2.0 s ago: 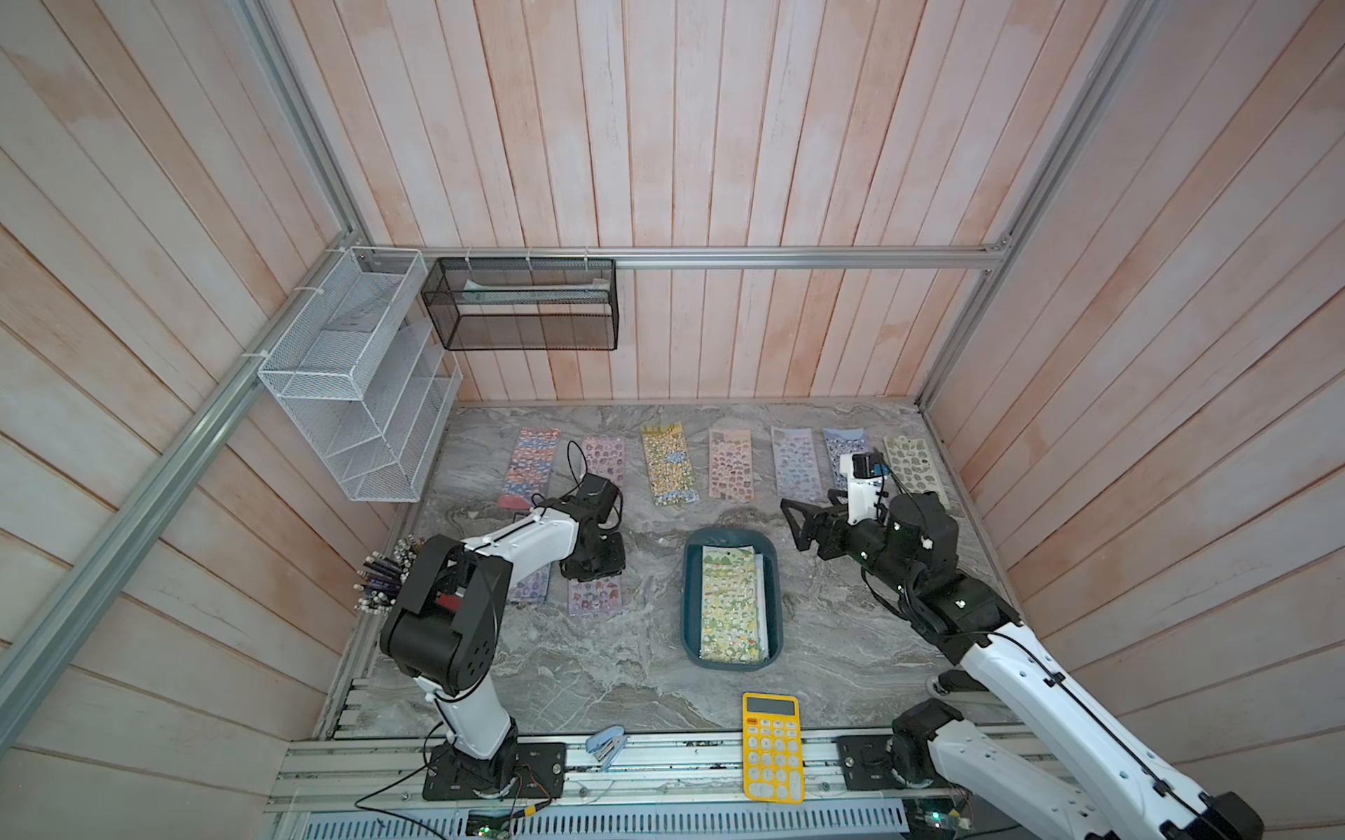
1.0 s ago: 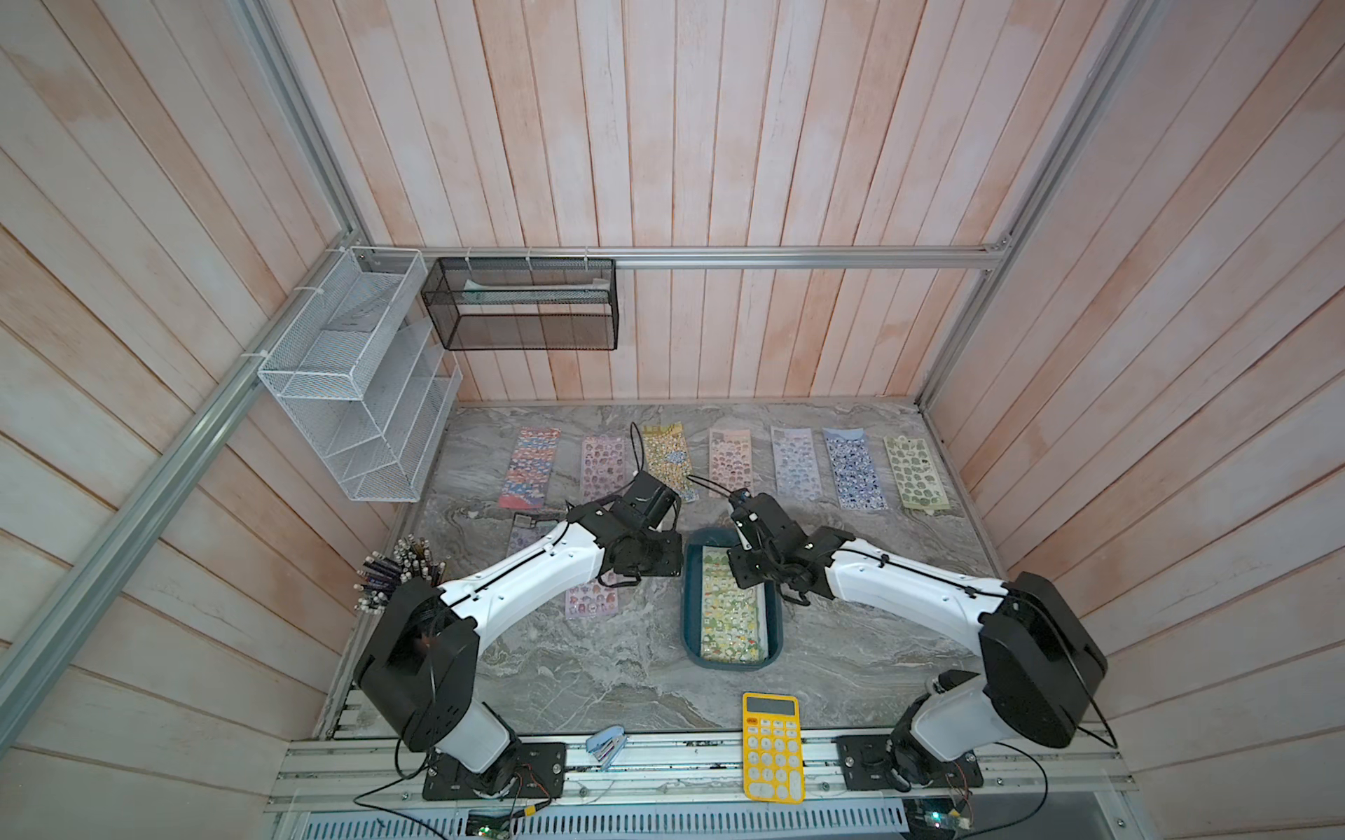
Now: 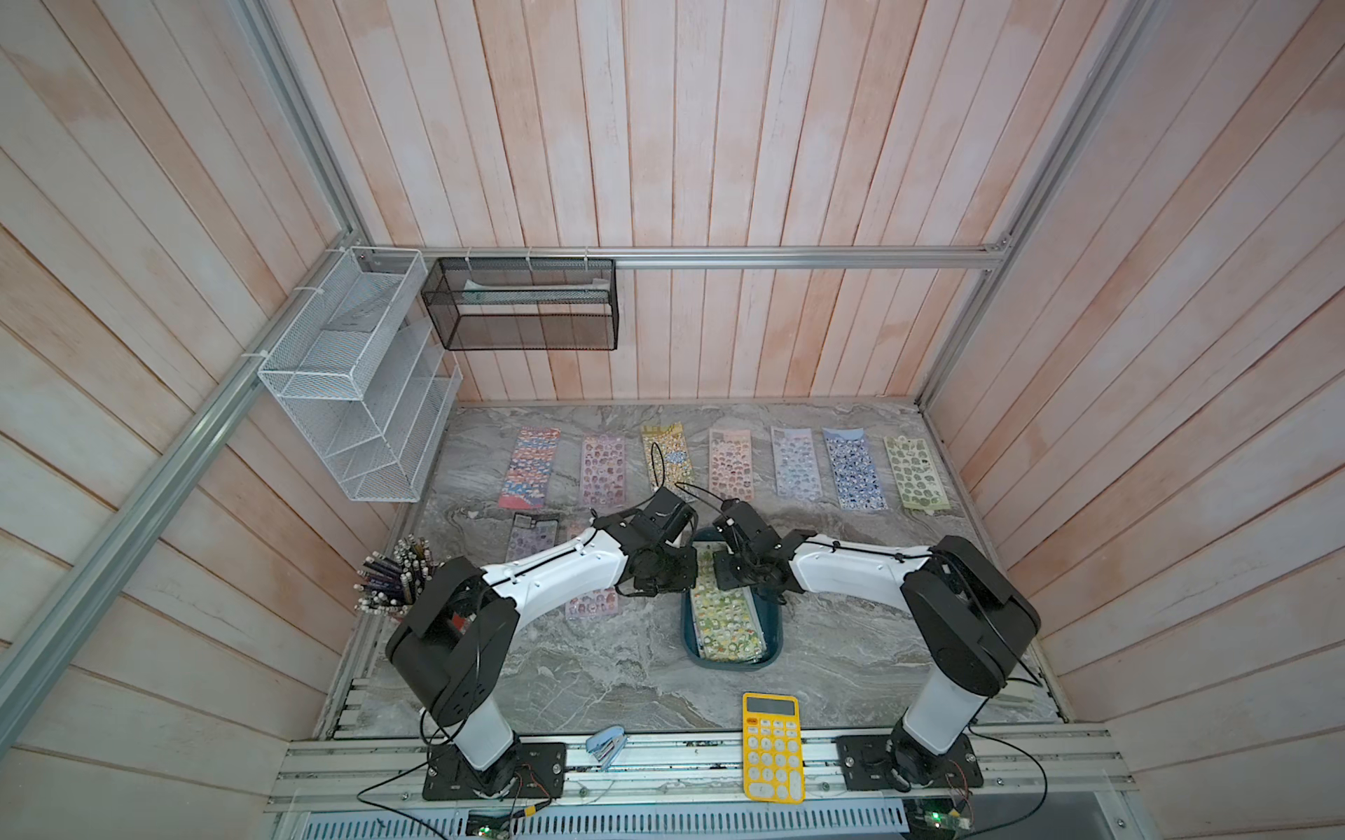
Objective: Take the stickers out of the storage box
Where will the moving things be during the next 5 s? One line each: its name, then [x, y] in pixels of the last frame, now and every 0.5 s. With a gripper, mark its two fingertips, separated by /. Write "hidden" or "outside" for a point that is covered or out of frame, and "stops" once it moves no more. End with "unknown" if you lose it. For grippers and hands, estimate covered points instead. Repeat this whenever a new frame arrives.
yellow-green sticker sheet: [725, 601] [721, 611] [724, 622] [725, 624] [725, 624] [717, 617] [717, 617] [719, 617] [723, 565] [727, 531] [736, 526]
robot's left gripper: [685, 582]/[693, 582] [687, 589]/[699, 589] [694, 589]/[698, 589] [695, 589]/[699, 589] [694, 589]/[701, 589] [676, 569]/[704, 566] [672, 564]/[695, 562] [686, 566]/[688, 566] [709, 519]/[711, 519] [713, 489]/[715, 489] [715, 458]/[716, 459]
robot's right gripper: [726, 568]/[726, 568] [704, 577]/[704, 577] [712, 580]/[713, 580] [725, 576]/[744, 573] [721, 595]/[724, 595] [708, 589]/[710, 588] [707, 589]/[709, 588] [712, 587]/[715, 586] [742, 561]/[768, 559] [774, 543]/[809, 541] [775, 505]/[807, 490]

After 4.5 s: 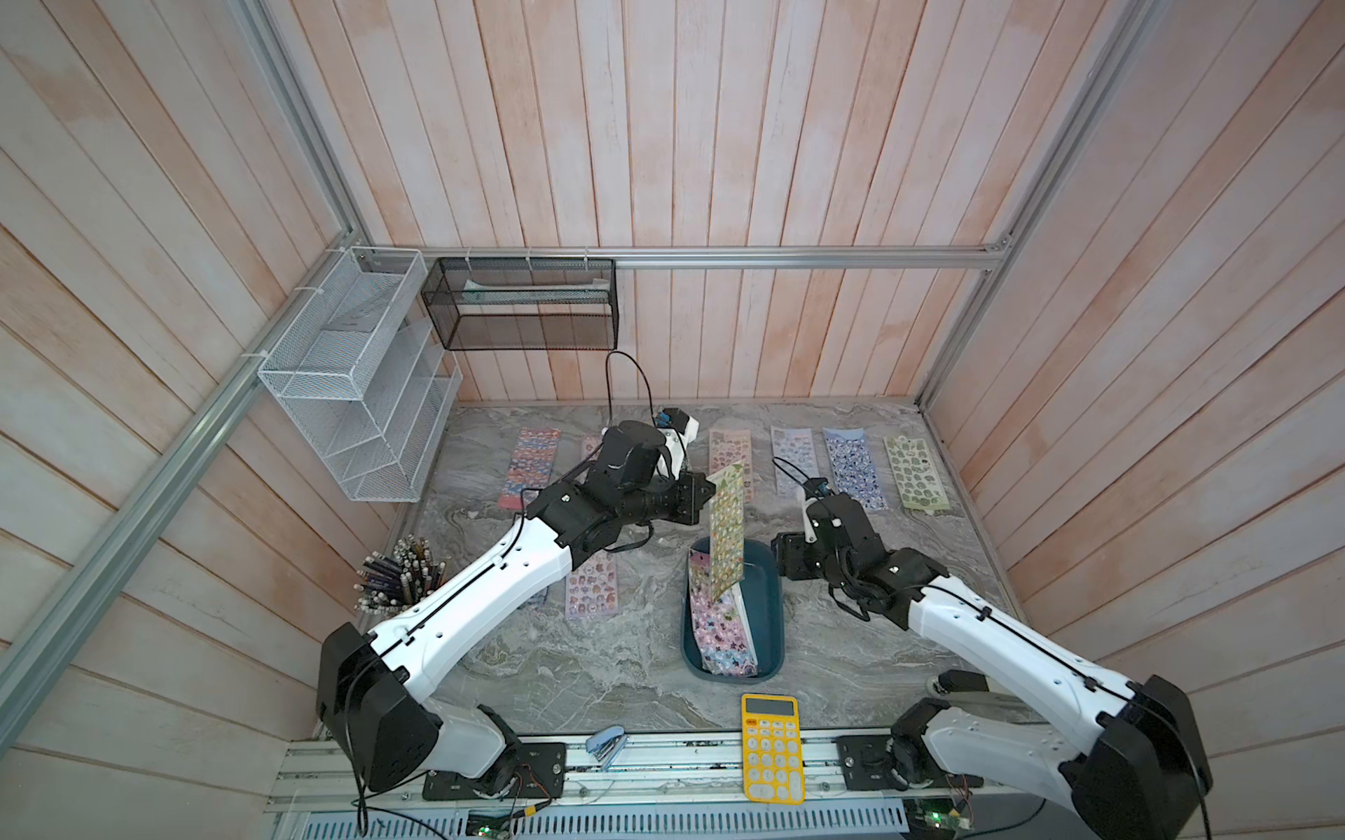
teal storage box: [733, 609] [733, 609] [733, 609] [733, 609] [733, 609] [733, 609] [733, 609] [733, 609] [743, 604] [758, 597] [767, 592]
yellow-green sticker sheet: [727, 531] [736, 526] [745, 521] [754, 517] [757, 508] [760, 499] [722, 505] [673, 513] [655, 529] [657, 550] [665, 570]
pink multicolour sticker sheet: [721, 615] [721, 615] [721, 615] [721, 615] [721, 615] [721, 615] [721, 615] [721, 615] [730, 610] [745, 600] [756, 594]
white sheet of green stickers: [725, 613] [725, 613] [725, 613] [725, 613] [725, 613] [725, 613] [725, 613] [725, 613] [734, 609] [748, 603] [758, 598]
robot's left gripper: [713, 489]/[715, 489] [715, 458]/[716, 459] [723, 471]/[723, 471] [728, 468]/[729, 469] [718, 467]/[736, 477] [734, 508]/[753, 518] [744, 505]/[745, 505] [662, 491]/[663, 491] [632, 544]/[633, 544] [632, 560]/[633, 560] [656, 576]/[657, 576]
robot's right gripper: [774, 543]/[809, 541] [775, 505]/[807, 490] [787, 499]/[808, 481] [776, 514]/[777, 509] [777, 513]/[778, 513] [777, 496]/[777, 495] [780, 491]/[782, 488] [775, 522]/[803, 520] [755, 583]/[785, 578] [781, 581]/[802, 577] [810, 563]/[833, 562]

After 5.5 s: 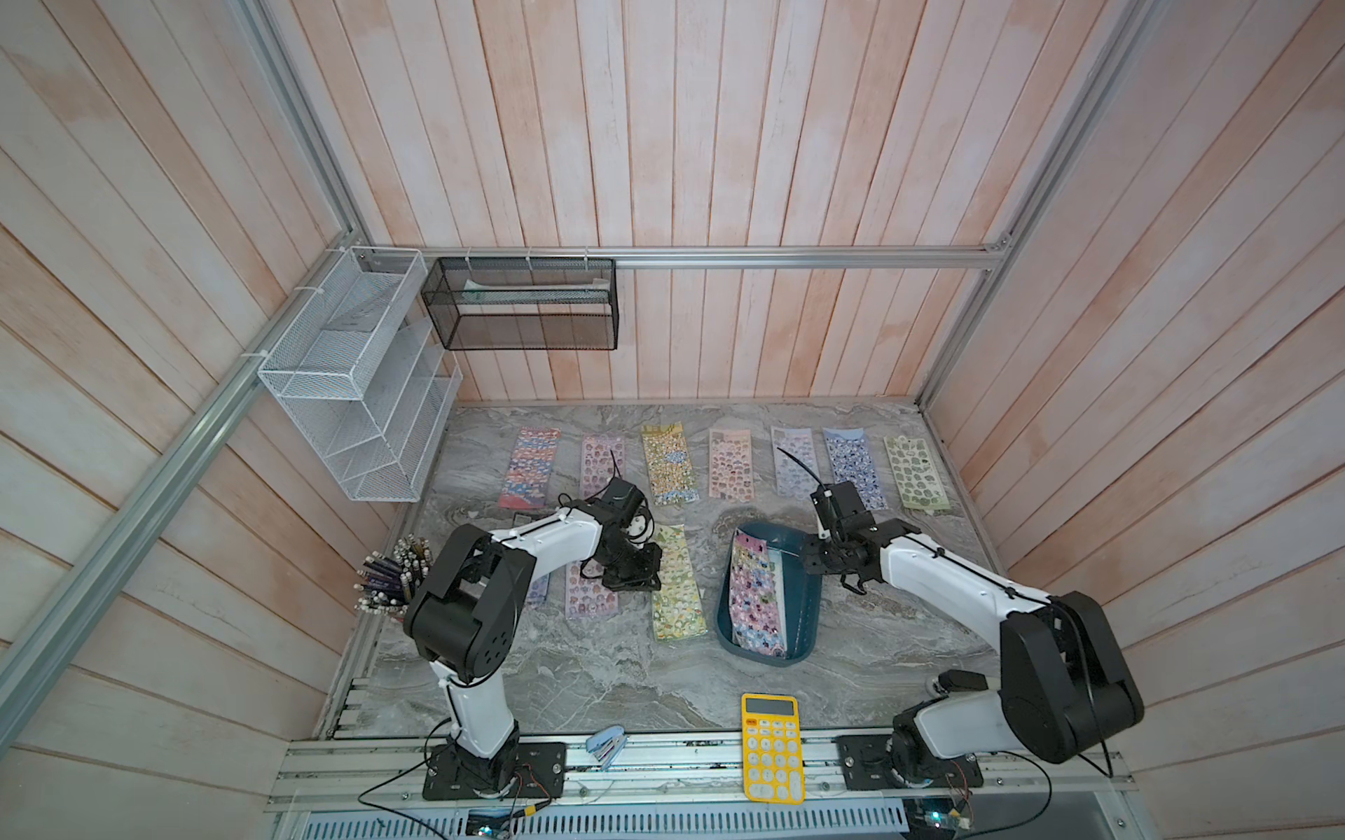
robot's left gripper: [659, 588]/[660, 588] [644, 583]/[655, 581] [630, 573]/[651, 572] [659, 566]/[668, 565] [651, 578]/[660, 578] [657, 544]/[676, 542] [690, 560]/[716, 562] [697, 582]/[722, 585] [709, 588]/[732, 590] [720, 592]/[726, 592] [711, 569]/[736, 570]
robot's right gripper: [808, 556]/[833, 555] [814, 534]/[842, 534] [816, 534]/[843, 535] [818, 533]/[838, 533] [816, 533]/[836, 533] [811, 531]/[833, 531] [769, 556]/[790, 553] [761, 572]/[782, 570] [735, 576]/[753, 576] [727, 579]/[742, 580] [727, 582]/[741, 584]

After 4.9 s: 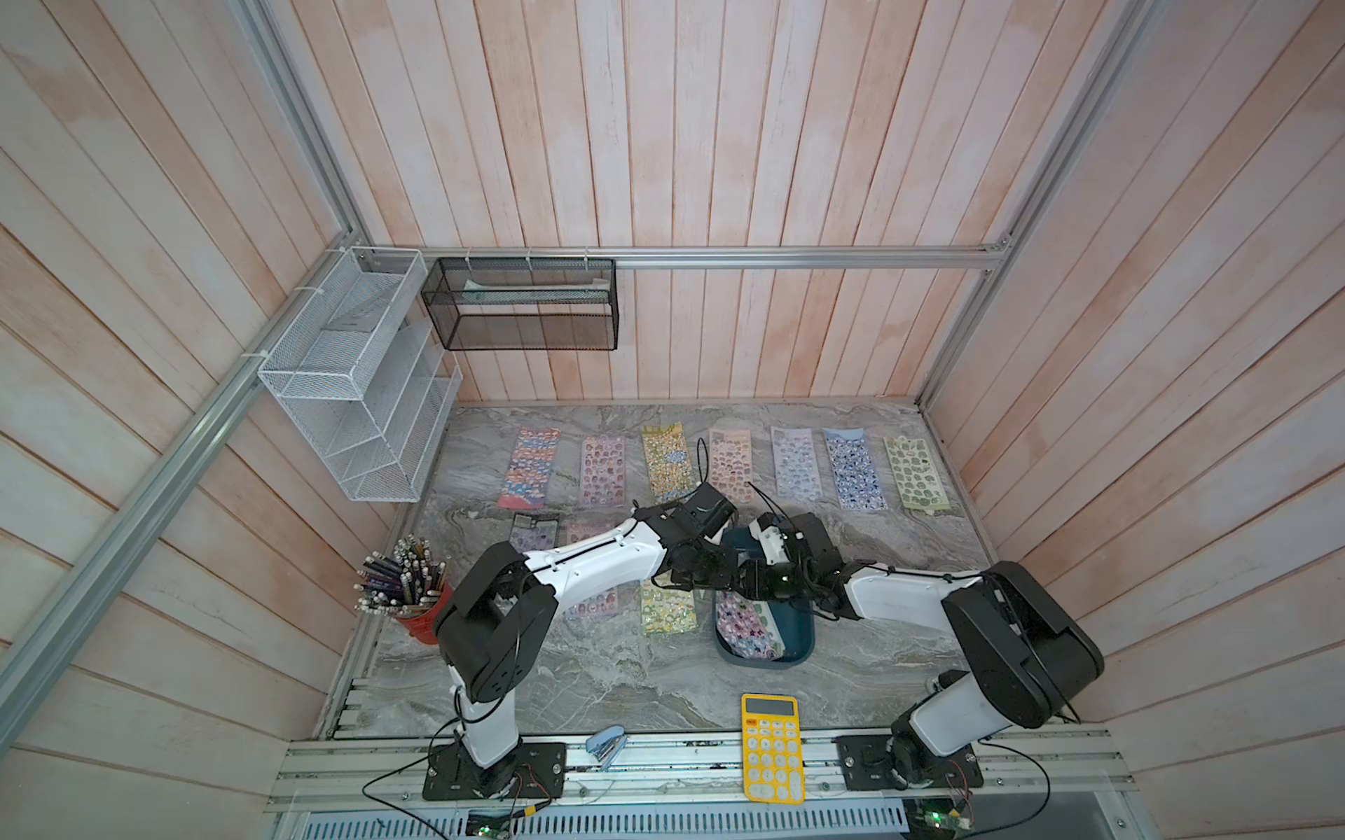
pink multicolour sticker sheet: [744, 603] [744, 603] [745, 603] [740, 561] [745, 521] [763, 508] [760, 512] [759, 509] [757, 496] stops
robot's left gripper: [714, 580]/[739, 581] [709, 540]/[726, 541] [720, 543]/[722, 544] [734, 503]/[736, 503] [738, 458]/[739, 459] [755, 445]/[756, 446] [761, 451]/[762, 452] [746, 440]/[763, 450] [703, 469]/[733, 482] [712, 492]/[736, 505] [741, 510]/[742, 511]
robot's right gripper: [727, 582]/[741, 583] [726, 583]/[740, 584] [728, 583]/[741, 584] [749, 529]/[766, 527] [770, 513]/[808, 504] [759, 513]/[784, 495] [755, 512]/[759, 507] [757, 510]/[758, 509] [759, 498]/[759, 497] stops

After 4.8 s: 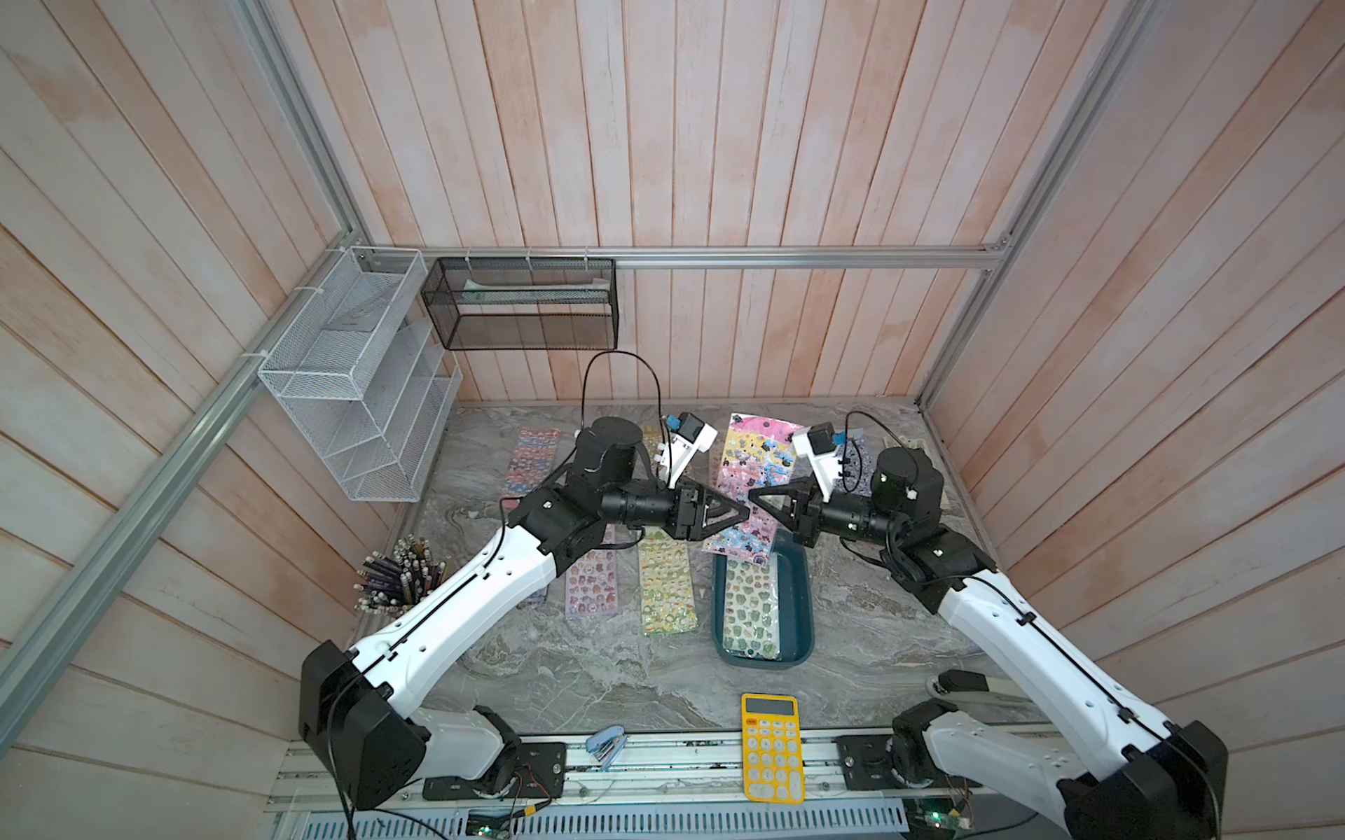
pink multicolour sticker sheet: [752, 487] [754, 491] [755, 494] [757, 498] [754, 498] [763, 491] [770, 478] [790, 489] [833, 533] [857, 566] [868, 570]
robot's left gripper: [732, 505]/[748, 514] [743, 509]/[744, 509] [739, 501]/[752, 507] [700, 471]/[724, 478] [744, 492]/[749, 494] [752, 480]/[753, 480] [751, 469]/[752, 469] [717, 451]/[738, 456] [686, 469]/[714, 476] [681, 478]/[709, 484] [683, 481]/[709, 486]
robot's right gripper: [751, 493]/[751, 492] [758, 487]/[759, 487] [762, 487]/[762, 487] [756, 502]/[756, 502] [747, 503]/[748, 503] [755, 500]/[762, 487] [764, 495]/[764, 495] [782, 486]/[783, 486] [844, 539]/[845, 539] [864, 580]/[865, 580] [867, 579]/[893, 585]

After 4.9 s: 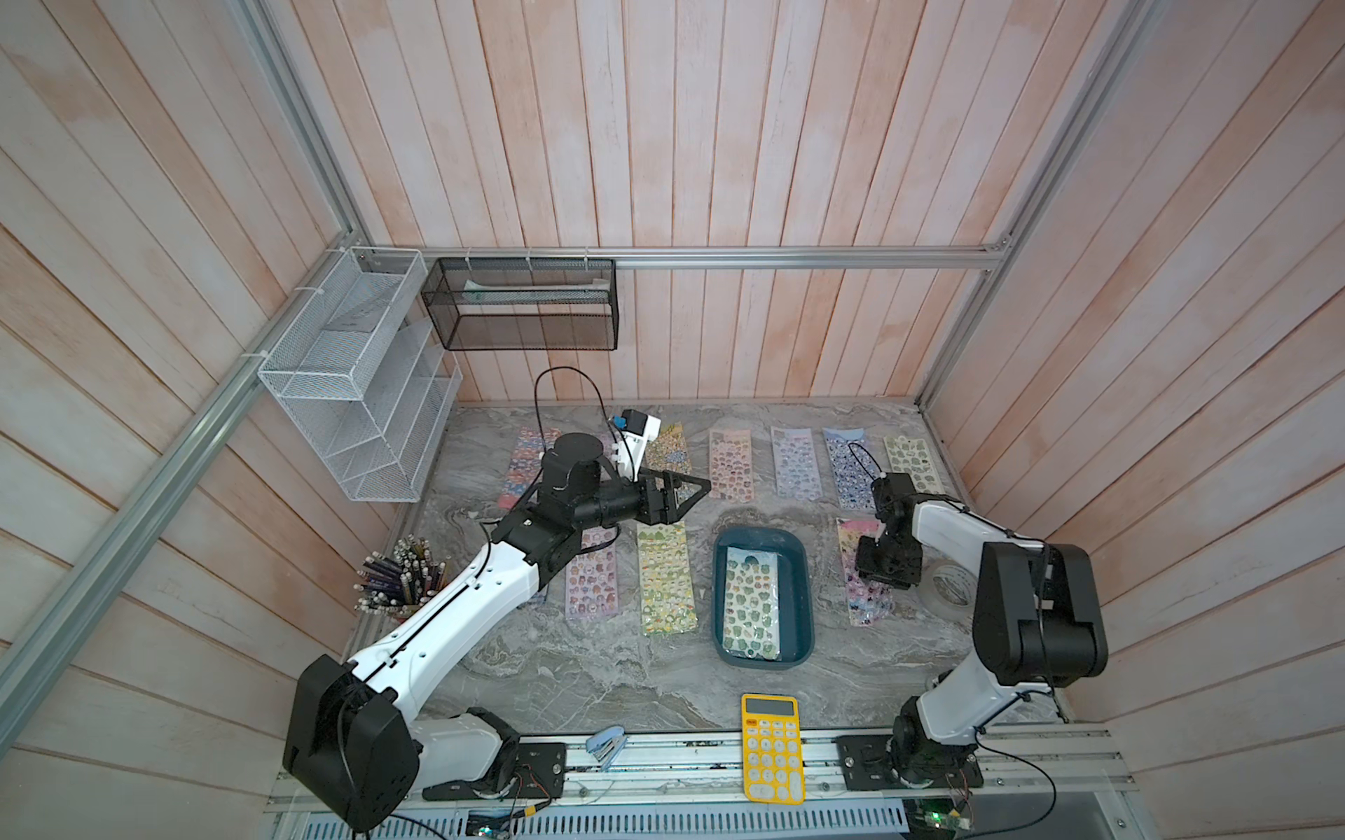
white sheet of green stickers: [750, 603] [750, 603] [750, 603] [752, 603] [757, 603] [751, 597] [756, 577] [774, 542] [783, 522] [769, 519] [763, 493]
robot's left gripper: [682, 480]/[709, 486] [674, 491]/[704, 494] [676, 536]/[710, 539] [693, 573]/[727, 576] [695, 581]/[723, 582] [704, 585]/[725, 586] [706, 584]/[726, 584] [692, 538]/[724, 536] [720, 503]/[749, 505] [759, 501]/[761, 501] [754, 478]/[755, 478]
robot's right gripper: [867, 580]/[887, 585] [888, 542]/[924, 550] [796, 540]/[827, 542] [754, 588]/[789, 588] [747, 582]/[782, 585] [762, 582]/[762, 582] [775, 554]/[776, 554] [798, 509]/[799, 509] [800, 488]/[801, 488] [791, 486]/[791, 486] [784, 508]/[792, 510]

